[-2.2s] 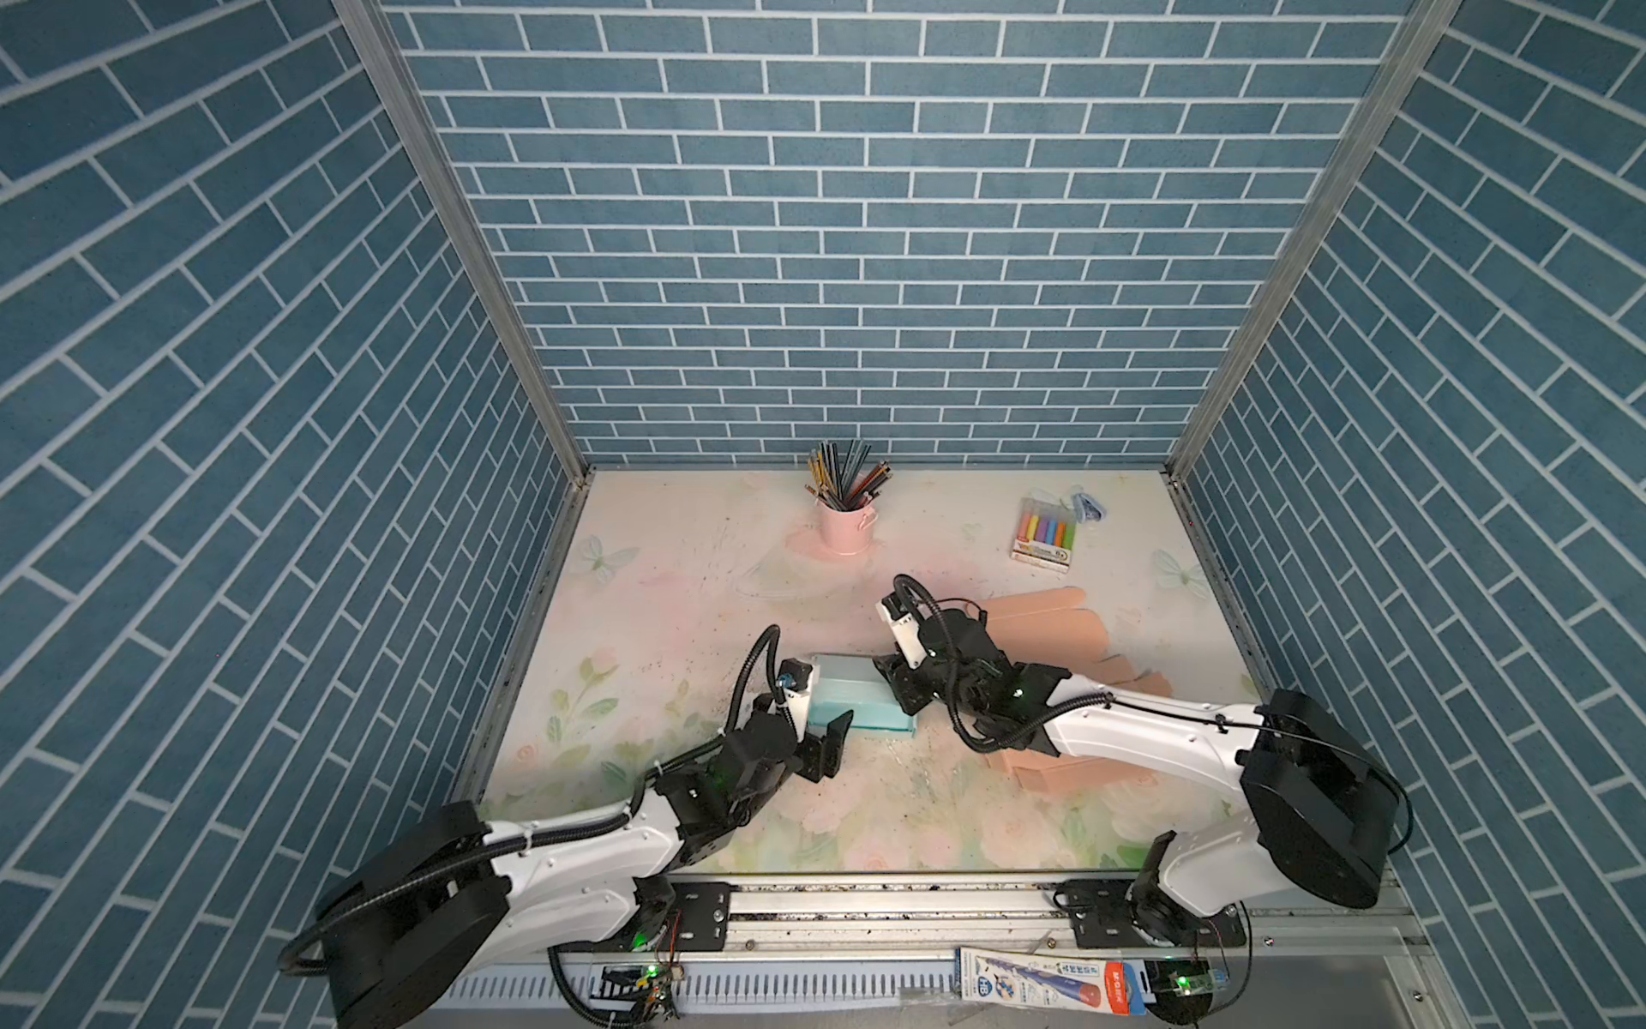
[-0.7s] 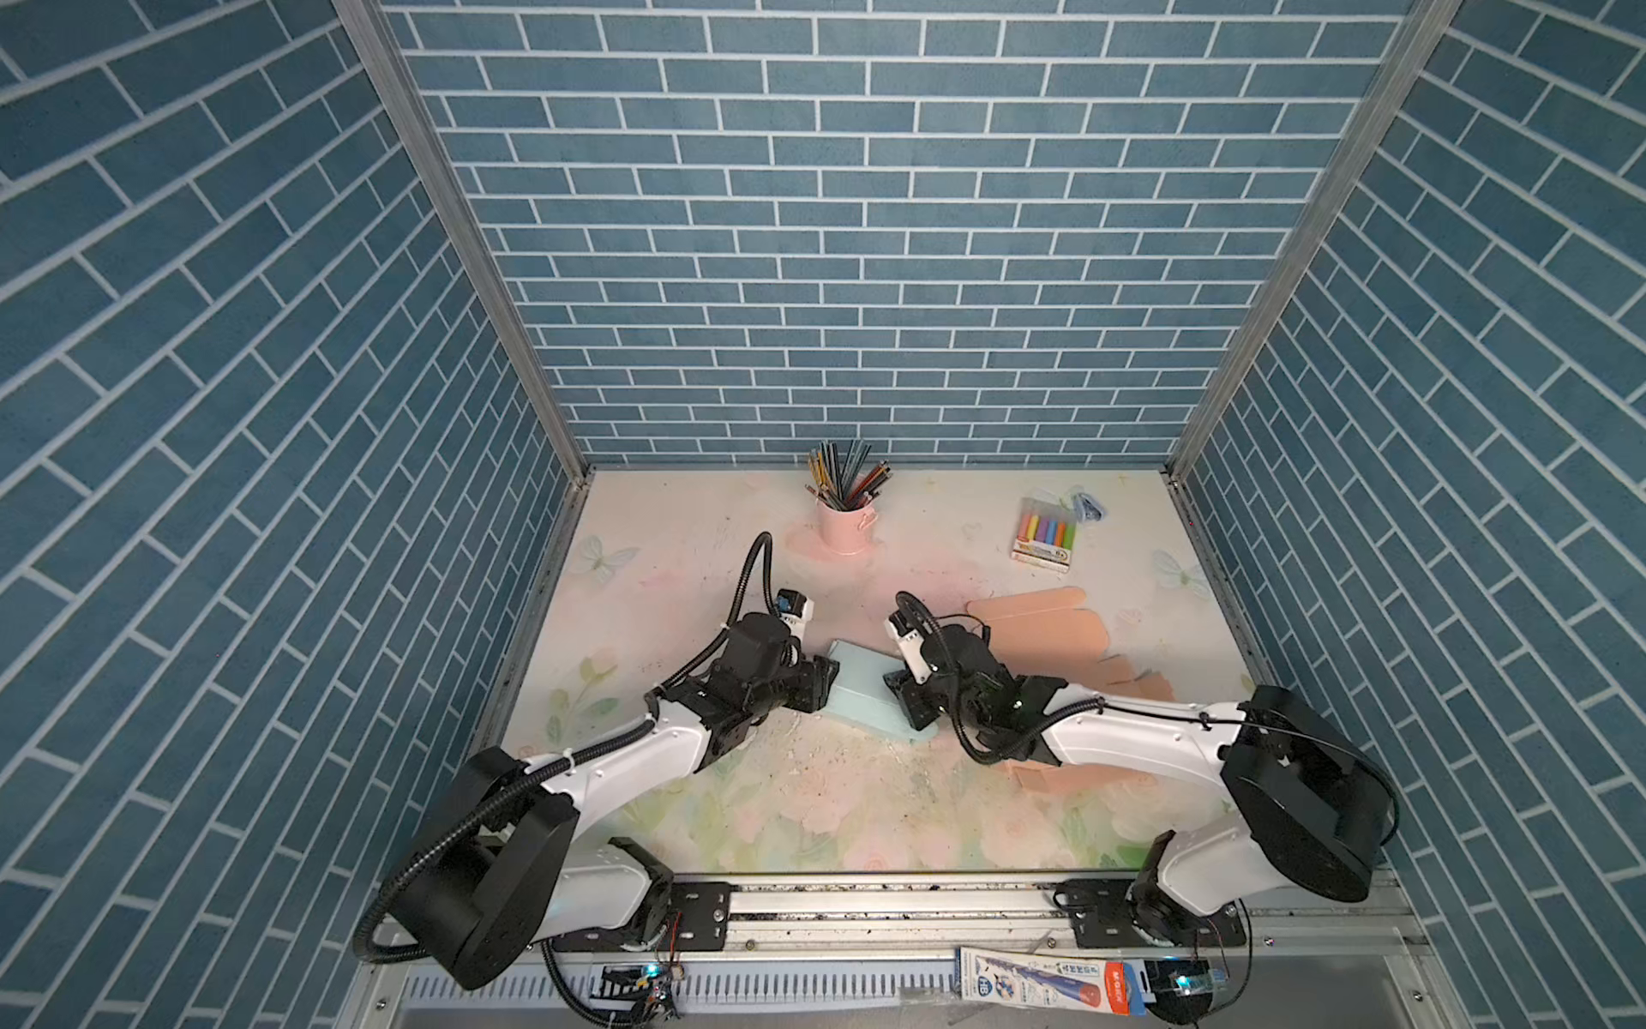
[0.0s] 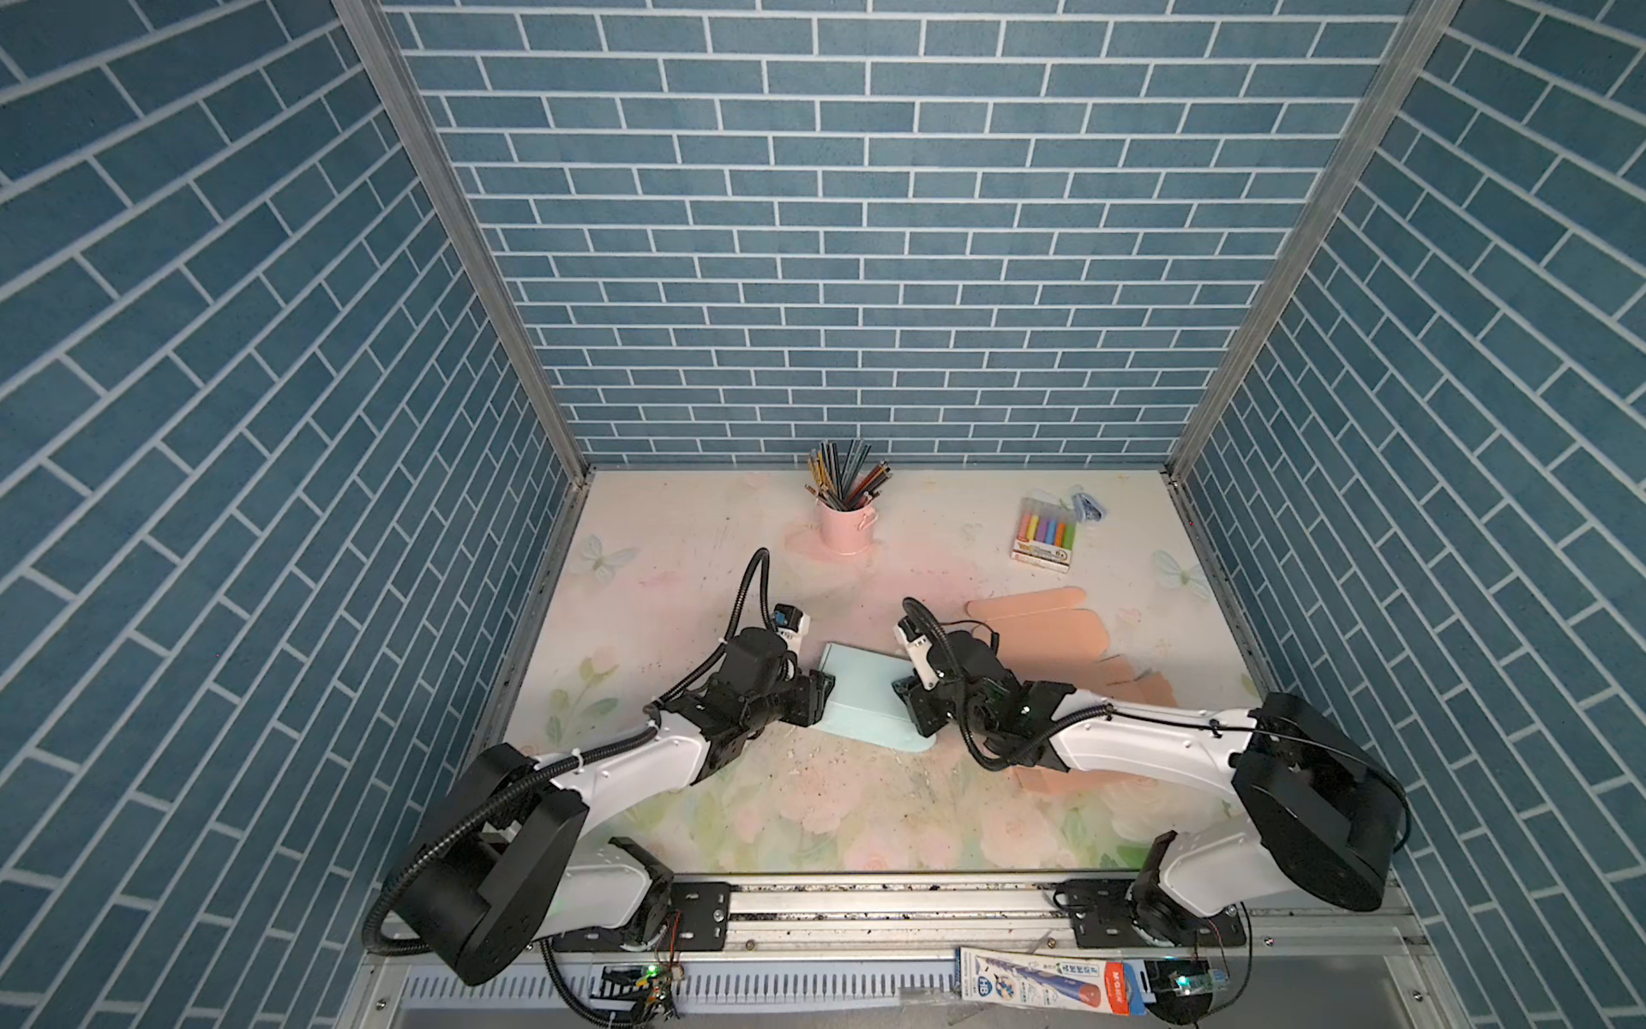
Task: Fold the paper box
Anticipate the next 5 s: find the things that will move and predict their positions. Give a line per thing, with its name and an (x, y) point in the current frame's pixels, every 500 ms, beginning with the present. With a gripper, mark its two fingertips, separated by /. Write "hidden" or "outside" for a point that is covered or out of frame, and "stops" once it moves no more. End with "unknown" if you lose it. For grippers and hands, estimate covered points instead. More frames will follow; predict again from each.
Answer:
robot's left gripper: (800, 673)/(832, 681) (801, 678)/(833, 686) (804, 687)/(834, 694) (809, 692)/(835, 698) (814, 696)/(836, 702) (809, 705)/(829, 710) (807, 706)/(827, 711) (791, 701)/(821, 707) (800, 715)/(833, 724) (805, 724)/(838, 732) (808, 733)/(839, 740)
robot's right gripper: (895, 685)/(915, 673) (915, 675)/(935, 667) (907, 692)/(925, 686) (912, 699)/(931, 693) (912, 700)/(932, 695) (896, 689)/(914, 684) (892, 685)/(910, 681) (904, 675)/(936, 666) (903, 711)/(936, 697) (899, 729)/(932, 716) (892, 736)/(924, 723)

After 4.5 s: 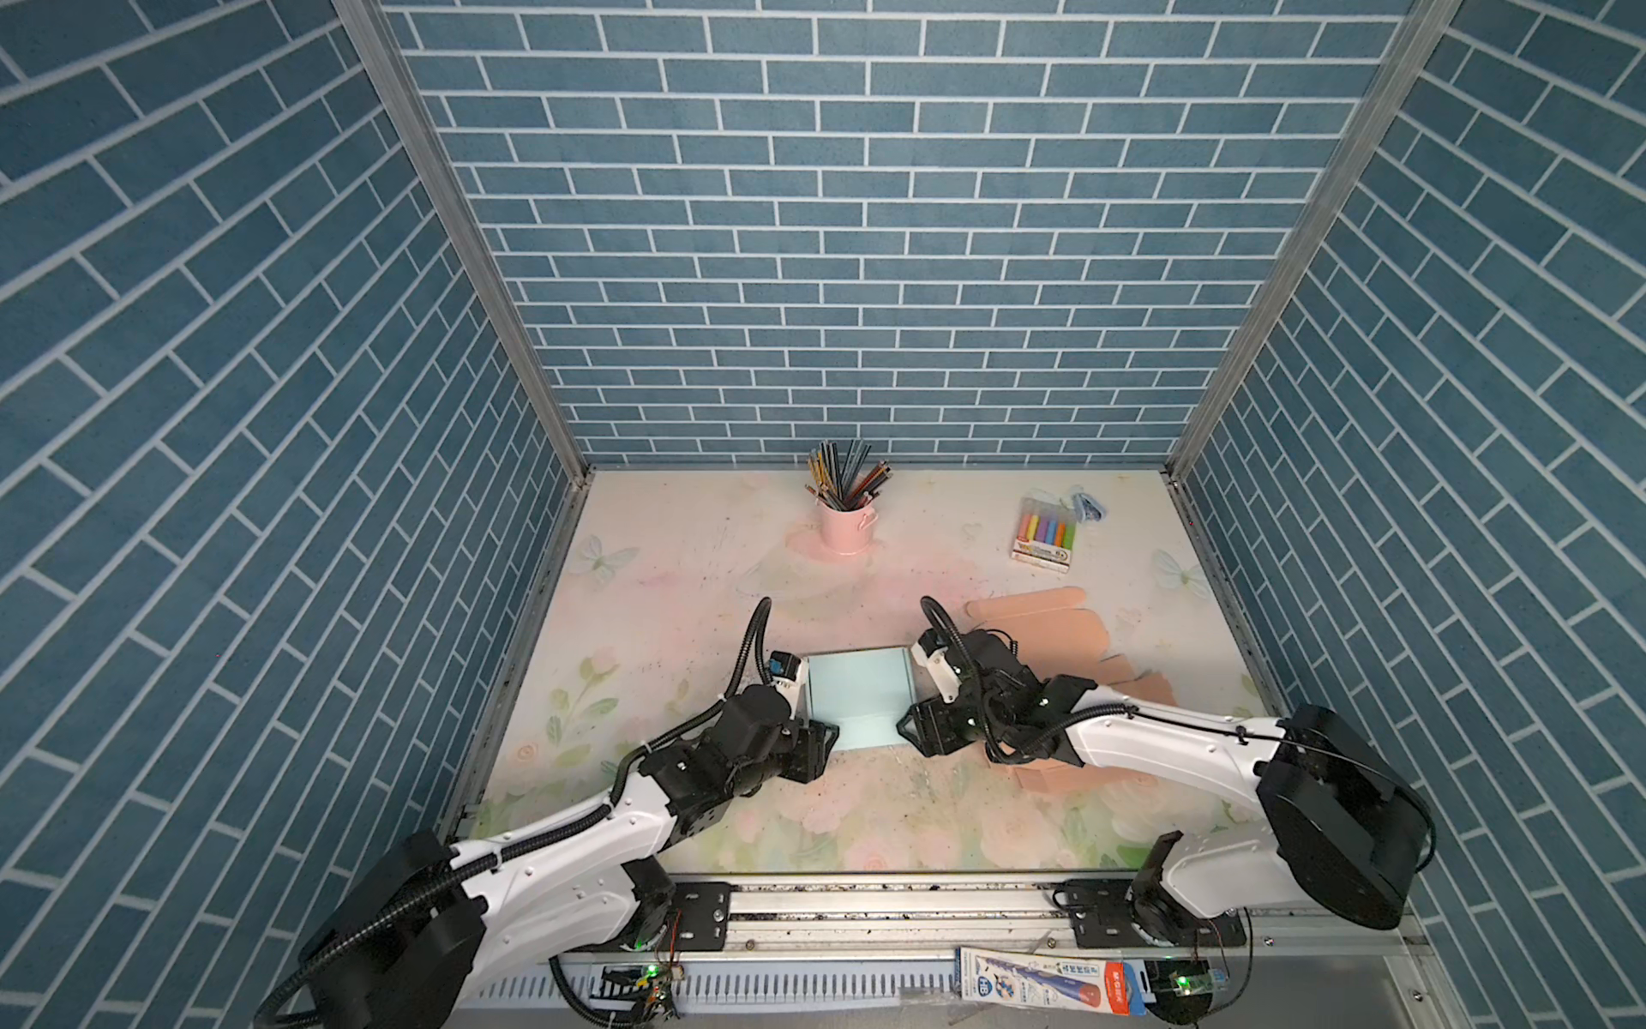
robot's left gripper: (805, 724)/(838, 732) (808, 733)/(839, 740) (814, 738)/(844, 746) (816, 740)/(840, 746) (816, 738)/(839, 744) (795, 708)/(821, 712) (805, 684)/(830, 688) (807, 680)/(830, 684) (806, 683)/(828, 687) (790, 670)/(813, 672) (805, 635)/(830, 636)

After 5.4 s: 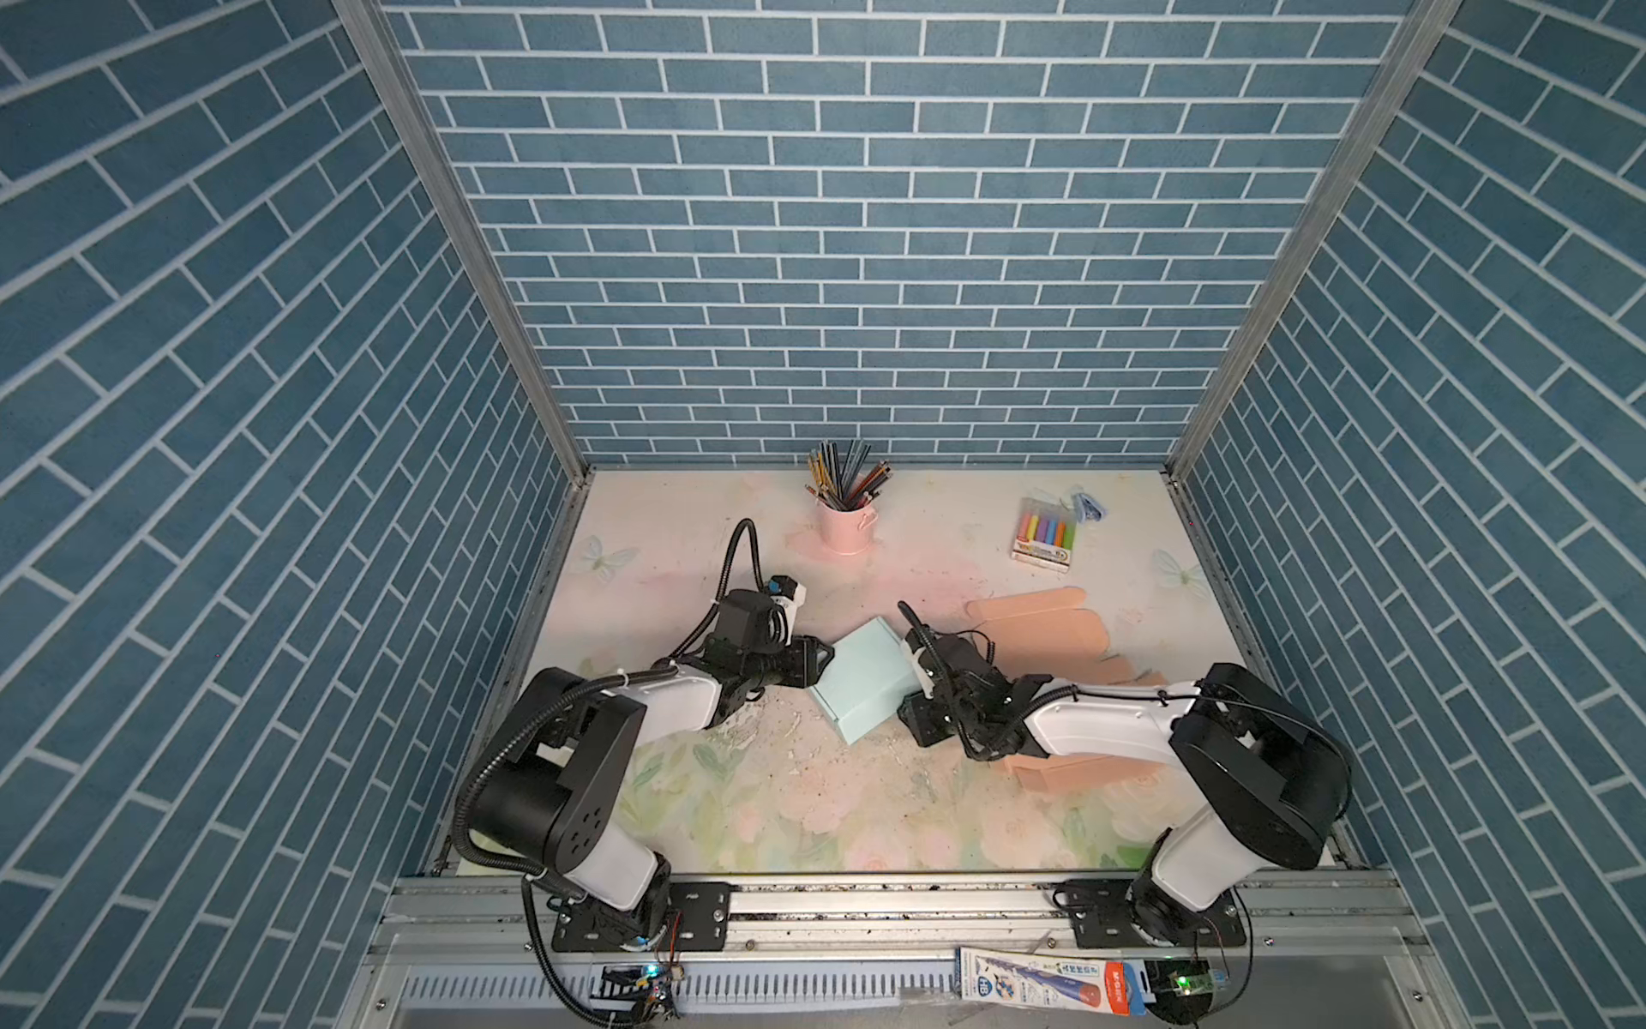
robot's left gripper: (810, 650)/(832, 652) (809, 674)/(830, 676) (812, 683)/(832, 686) (814, 691)/(833, 693) (816, 700)/(835, 701) (822, 716)/(842, 718) (819, 702)/(843, 704) (822, 676)/(847, 677) (826, 678)/(849, 679) (822, 675)/(848, 676) (811, 706)/(838, 708)
robot's right gripper: (900, 713)/(919, 705) (893, 704)/(911, 696) (889, 704)/(907, 697) (884, 707)/(902, 699) (883, 709)/(902, 700) (895, 715)/(913, 708) (907, 704)/(925, 699) (904, 674)/(922, 670) (897, 670)/(913, 666) (897, 674)/(914, 669) (908, 717)/(926, 711)

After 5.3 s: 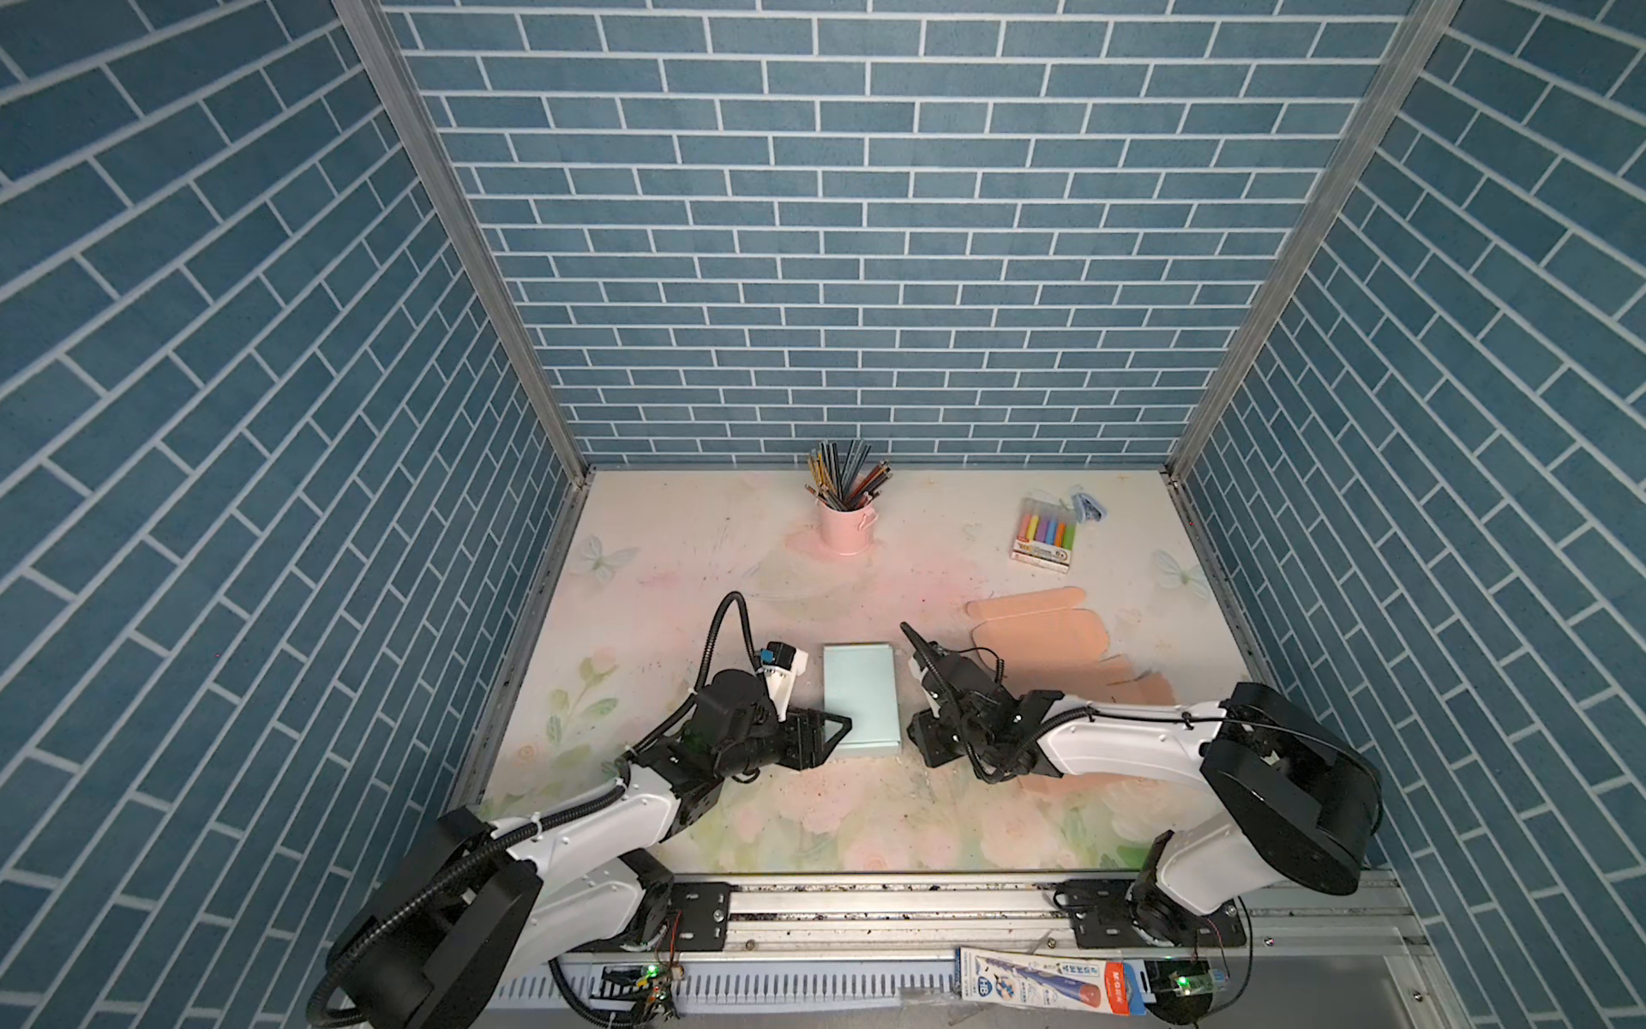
light blue paper box: (862, 697) (861, 697) (859, 697) (859, 696) (858, 695) (856, 695) (854, 697) (853, 696) (850, 686) (842, 670) (841, 637)
robot's left gripper: (824, 719)/(850, 725) (826, 741)/(854, 746) (829, 748)/(858, 752) (830, 747)/(858, 751) (804, 728)/(836, 730) (797, 741)/(838, 747) (820, 758)/(859, 767) (827, 750)/(862, 757) (819, 734)/(850, 737) (802, 705)/(831, 705) (798, 657)/(827, 654)
robot's right gripper: (909, 734)/(927, 728) (902, 740)/(920, 733) (899, 740)/(918, 733) (899, 741)/(918, 734) (879, 764)/(897, 752) (881, 699)/(916, 678) (872, 634)/(906, 620) (864, 651)/(893, 639) (871, 670)/(898, 657) (869, 681)/(896, 668) (869, 656)/(896, 645)

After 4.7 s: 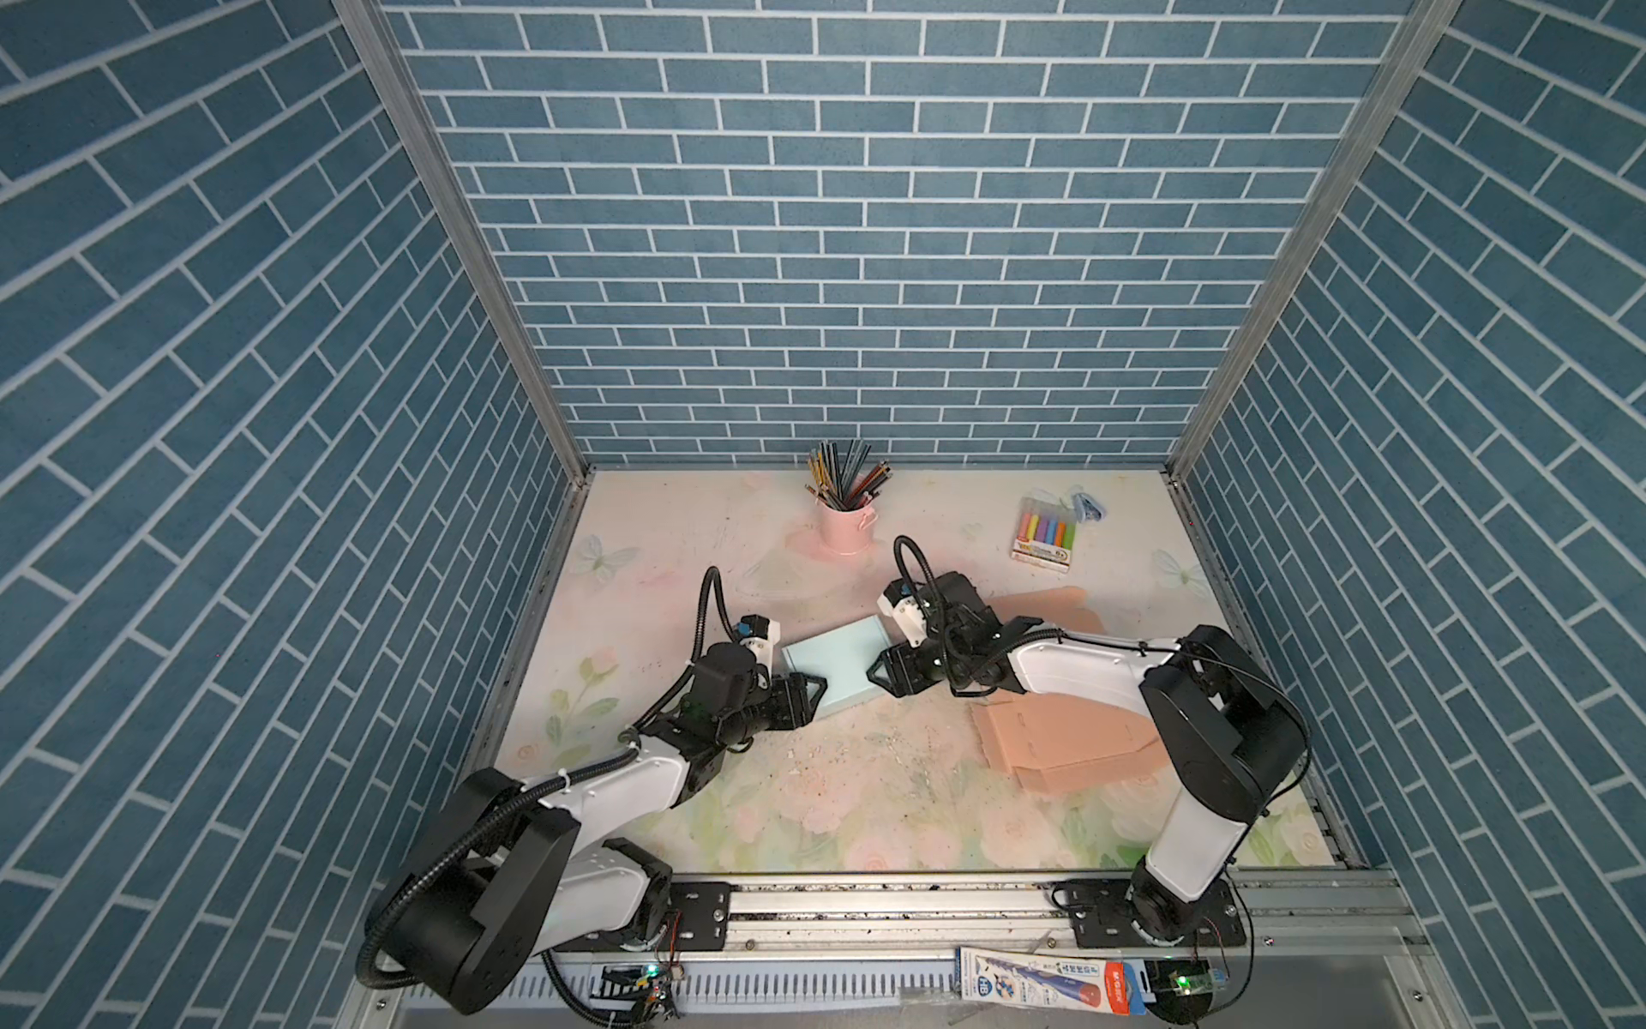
light blue paper box: (838, 664) (842, 619) (847, 596) (850, 588) (851, 587) stops
robot's left gripper: (797, 685)/(826, 684) (800, 637)/(828, 634) (806, 602)/(832, 598) (795, 600)/(834, 595) (812, 634)/(857, 635) (828, 635)/(871, 633) (826, 620)/(869, 614) (824, 610)/(867, 604) (826, 603)/(867, 595) (821, 620)/(864, 612) (827, 637)/(863, 633)
robot's right gripper: (867, 677)/(894, 664) (867, 630)/(894, 621) (871, 607)/(896, 601) (871, 605)/(909, 596) (883, 647)/(923, 625) (903, 687)/(943, 662) (905, 682)/(946, 658) (920, 684)/(965, 665) (938, 690)/(986, 675) (964, 703)/(1016, 692) (962, 678)/(1014, 670)

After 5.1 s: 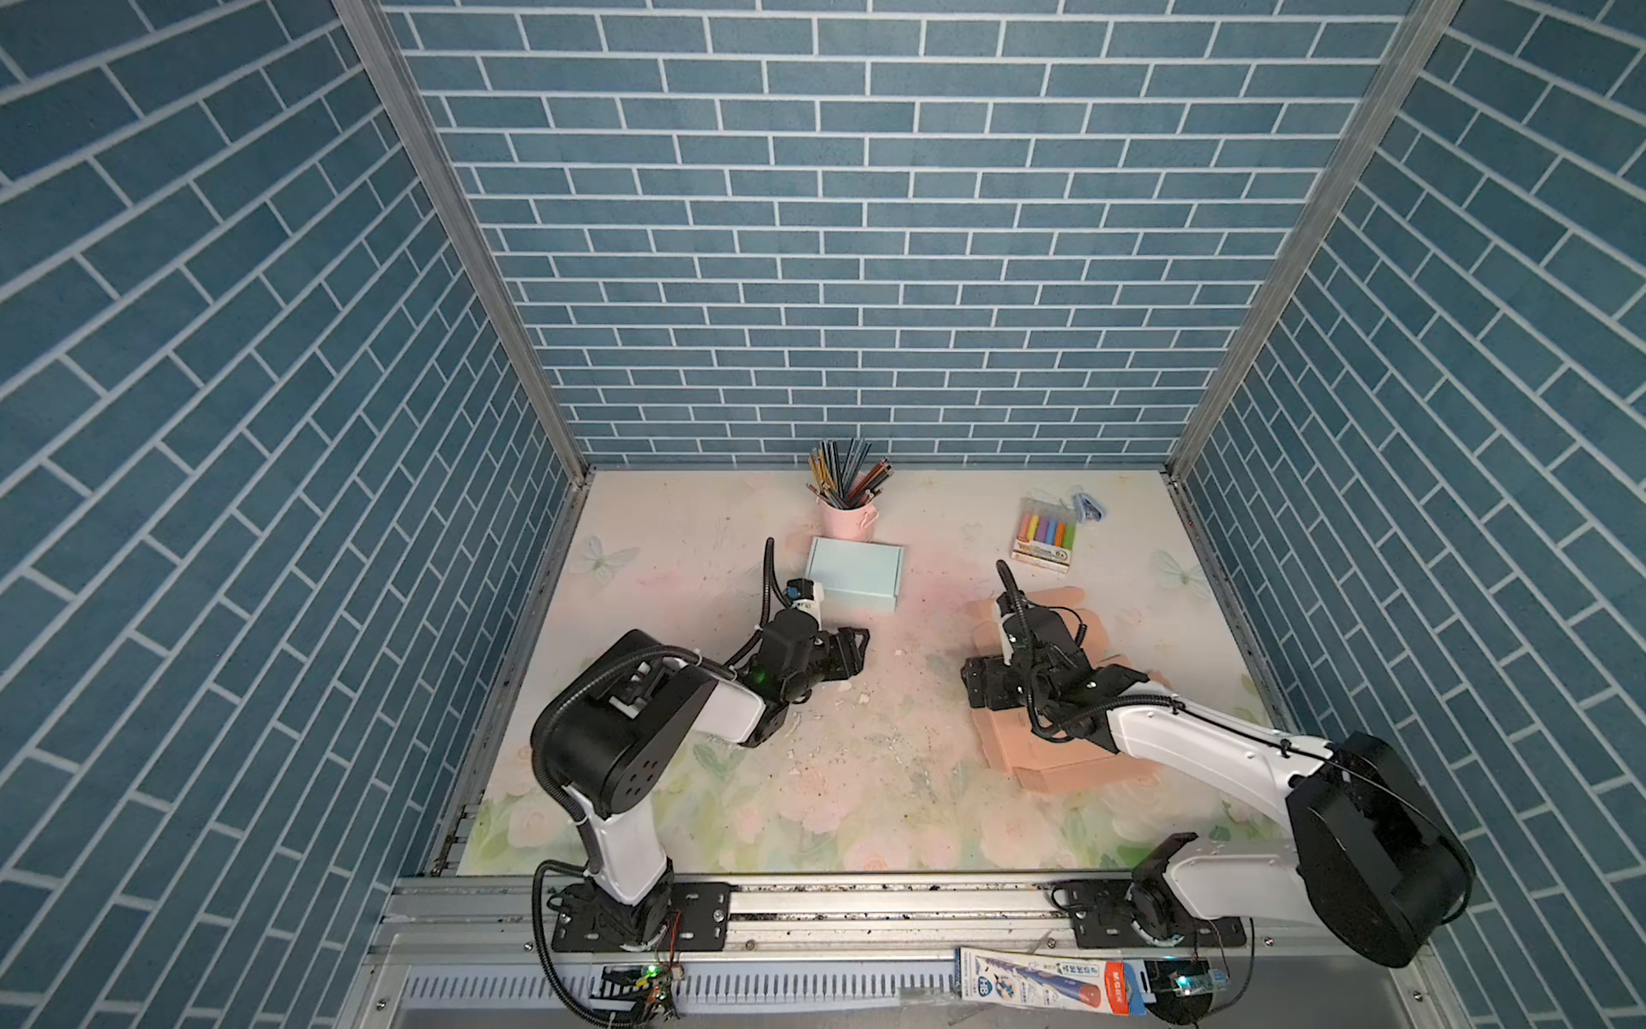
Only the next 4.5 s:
flat salmon cardboard box blank: (1065, 695) (1065, 695) (1065, 695) (1065, 695) (1065, 695) (1065, 692) (1055, 688) (1014, 665) (966, 642) (870, 649)
robot's left gripper: (836, 636)/(867, 633) (870, 616)/(888, 614) (874, 603)/(890, 600) (859, 622)/(876, 619) (824, 630)/(845, 628) (795, 647)/(819, 644) (776, 649)/(814, 644) (732, 659)/(774, 647) (709, 658)/(752, 643) (676, 640)/(717, 620)
robot's right gripper: (963, 674)/(1014, 667) (963, 702)/(1011, 693) (970, 714)/(1017, 706) (966, 730)/(1014, 721) (962, 744)/(1005, 732) (979, 744)/(1005, 736) (982, 742)/(989, 740) (966, 722)/(968, 721) (963, 695)/(965, 695) (899, 716)/(900, 715)

